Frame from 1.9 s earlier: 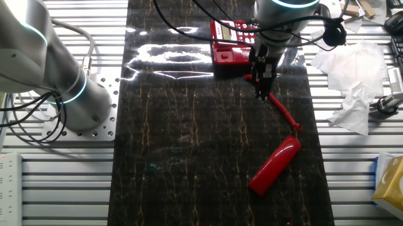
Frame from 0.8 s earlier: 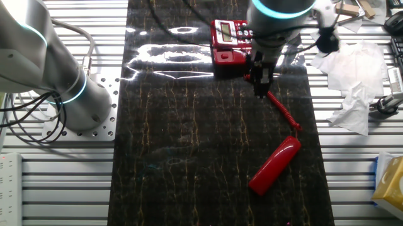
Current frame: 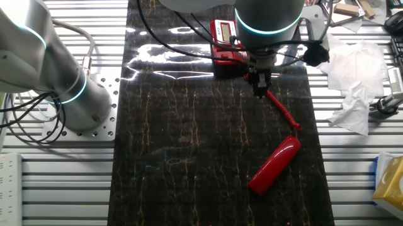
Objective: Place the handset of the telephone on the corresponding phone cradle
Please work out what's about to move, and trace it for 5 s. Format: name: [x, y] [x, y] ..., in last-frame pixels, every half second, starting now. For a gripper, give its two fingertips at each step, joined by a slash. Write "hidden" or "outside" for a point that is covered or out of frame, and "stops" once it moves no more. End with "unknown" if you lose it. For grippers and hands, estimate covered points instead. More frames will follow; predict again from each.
gripper: [255, 70]/[258, 90] [255, 70]/[258, 90] [255, 70]/[258, 90] [255, 70]/[258, 90] [255, 70]/[258, 90] [256, 69]/[258, 90] [258, 68]/[261, 88] [258, 67]/[263, 87] [259, 66]/[264, 86] [262, 64]/[267, 84] [266, 61]/[270, 81]

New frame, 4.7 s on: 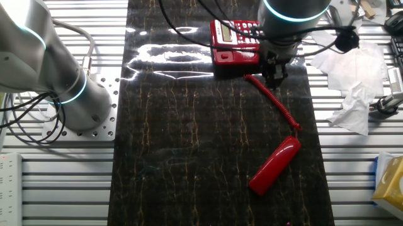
gripper: [263, 62]/[268, 82] [266, 60]/[270, 80] [268, 57]/[272, 77] [271, 55]/[274, 75] [270, 59]/[276, 77] [272, 70]/[279, 87] [272, 72]/[278, 91] [267, 83]/[274, 102] [262, 97]/[270, 116] [260, 108]/[268, 128] [258, 116]/[266, 136]

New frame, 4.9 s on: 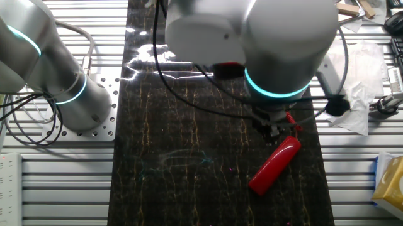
gripper: [258, 114]/[266, 135] [257, 119]/[265, 139] [257, 120]/[265, 140] [257, 120]/[265, 140] [256, 117]/[264, 143] [259, 119]/[262, 140] [259, 119]/[262, 141] [259, 121]/[262, 143] [266, 134]/[270, 156] [279, 142]/[284, 164] [288, 142]/[294, 164]

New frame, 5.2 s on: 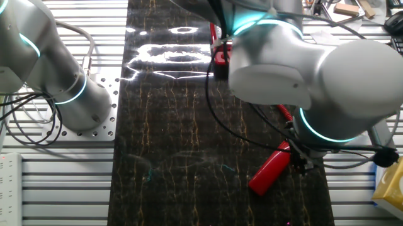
gripper: [289, 143]/[295, 165] [290, 145]/[295, 167] [290, 146]/[296, 167] [287, 145]/[300, 167] [282, 144]/[302, 167] [282, 142]/[301, 166] [282, 142]/[299, 167] [278, 142]/[294, 168] [275, 140]/[289, 166] [275, 144]/[287, 164] [275, 146]/[286, 165]

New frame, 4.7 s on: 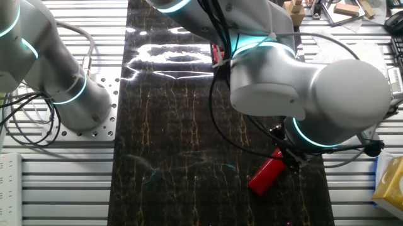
gripper: [276, 145]/[286, 164] [274, 147]/[286, 165] [274, 150]/[287, 168] [271, 149]/[289, 171] [271, 151]/[288, 171] [271, 152]/[287, 172] [271, 152]/[287, 172] [271, 152]/[287, 172] [271, 152]/[287, 172] [273, 156]/[284, 171] [274, 157]/[284, 170]

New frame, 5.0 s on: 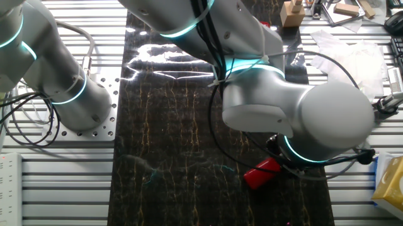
red telephone handset: [276, 163] [284, 160] [291, 155] [295, 146] [296, 135] [292, 121] [286, 110] [283, 106] stops
gripper: [274, 157]/[284, 170] [282, 153]/[291, 166] [291, 146]/[299, 161] [298, 138]/[302, 154] [298, 128]/[300, 144] [295, 114]/[295, 129] [288, 102]/[289, 116] [286, 100]/[287, 115] stops

